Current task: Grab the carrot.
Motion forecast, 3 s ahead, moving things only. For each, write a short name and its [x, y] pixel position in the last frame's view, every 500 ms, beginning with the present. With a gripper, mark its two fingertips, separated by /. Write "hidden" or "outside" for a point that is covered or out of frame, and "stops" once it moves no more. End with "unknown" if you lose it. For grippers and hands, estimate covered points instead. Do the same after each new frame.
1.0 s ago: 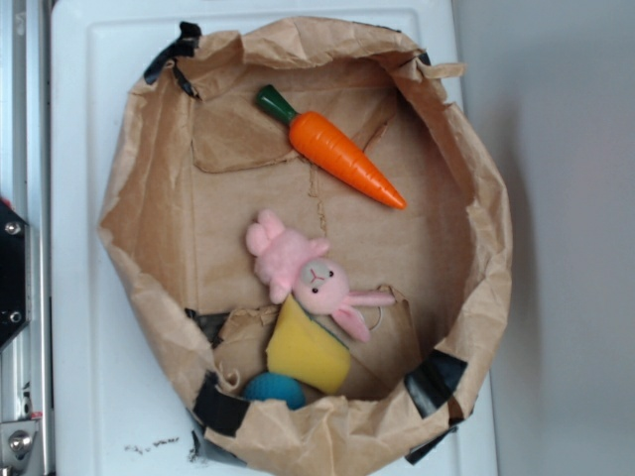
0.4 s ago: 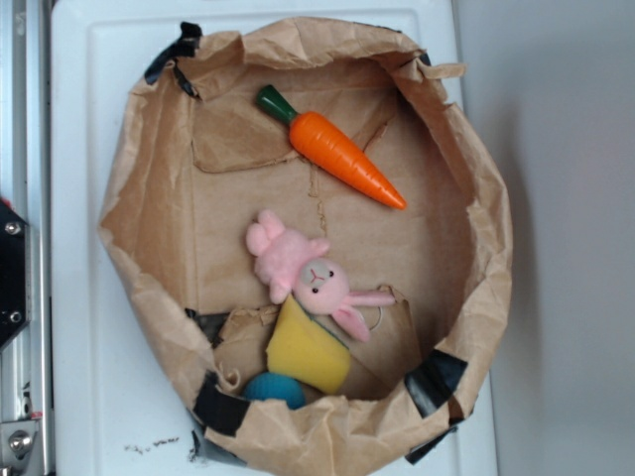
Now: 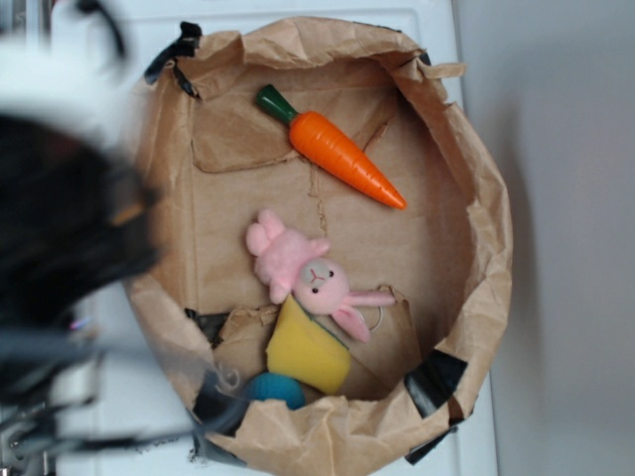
orange toy carrot: [335, 151] [335, 151] [335, 151] [335, 151] [335, 151] [329, 158] [334, 165]
pink plush bunny: [307, 275] [307, 275] [307, 275] [307, 275] [307, 275] [307, 275] [321, 260]
yellow sponge: [307, 349] [307, 349] [307, 349] [307, 349] [307, 349] [307, 349] [313, 334]
robot's right gripper: [57, 220]/[39, 388] [131, 174]/[124, 329] [235, 163]/[205, 292] [308, 135]/[237, 233] [343, 130]/[280, 219] [353, 151]/[300, 225] [370, 141]/[321, 206]

